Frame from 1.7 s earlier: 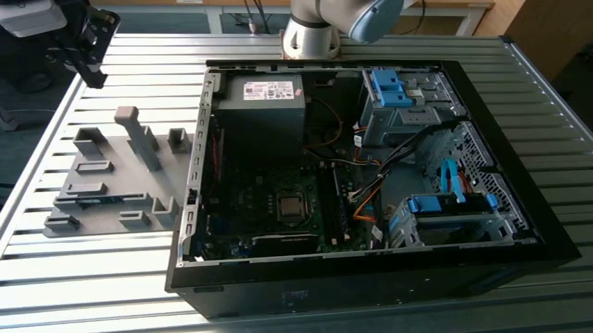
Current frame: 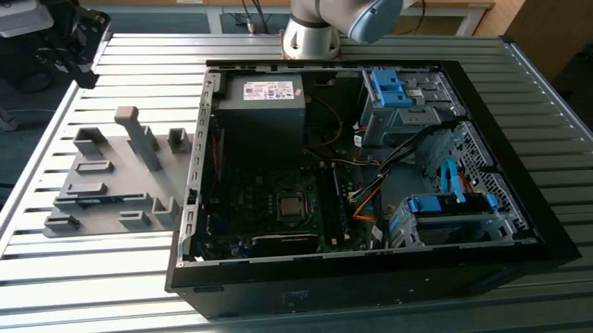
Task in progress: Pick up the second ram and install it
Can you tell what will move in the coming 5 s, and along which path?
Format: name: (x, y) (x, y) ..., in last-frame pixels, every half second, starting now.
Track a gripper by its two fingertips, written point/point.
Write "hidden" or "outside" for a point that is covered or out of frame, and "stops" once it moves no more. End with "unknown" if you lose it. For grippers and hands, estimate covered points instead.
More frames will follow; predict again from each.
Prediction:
gripper: (92, 86)/(92, 86) (90, 86)/(90, 86) (88, 86)/(88, 86) (86, 86)/(85, 86) (82, 89)/(82, 89) (78, 90)/(77, 90) (72, 93)/(72, 93) (68, 95)/(68, 95) stops

